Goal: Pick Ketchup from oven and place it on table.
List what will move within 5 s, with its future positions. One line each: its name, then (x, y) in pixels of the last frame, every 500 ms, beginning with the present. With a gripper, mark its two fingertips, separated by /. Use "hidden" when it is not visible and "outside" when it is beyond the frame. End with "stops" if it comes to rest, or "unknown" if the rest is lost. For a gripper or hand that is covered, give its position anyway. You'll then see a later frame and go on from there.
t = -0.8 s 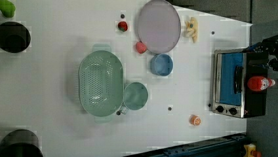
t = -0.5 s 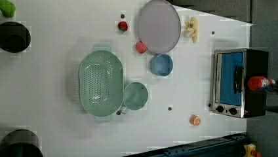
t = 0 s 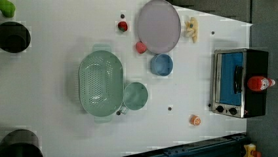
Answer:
red ketchup bottle: (261, 83) (261, 83) (261, 83) (261, 83) (260, 83) (263, 80) (270, 75) (276, 70) (250, 71) (222, 73) (200, 75)
black robot gripper: outside outside outside (270, 73)/(270, 93) (263, 73)/(264, 93) outside outside outside outside outside (196, 71)/(203, 84)

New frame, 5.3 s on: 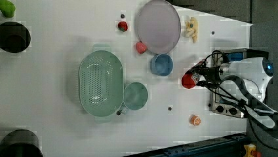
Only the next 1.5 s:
red ketchup bottle: (193, 75) (186, 78) stops
black robot gripper: (190, 71)/(196, 84) (184, 72)/(193, 87) (229, 50)/(236, 69) (254, 38)/(260, 59)

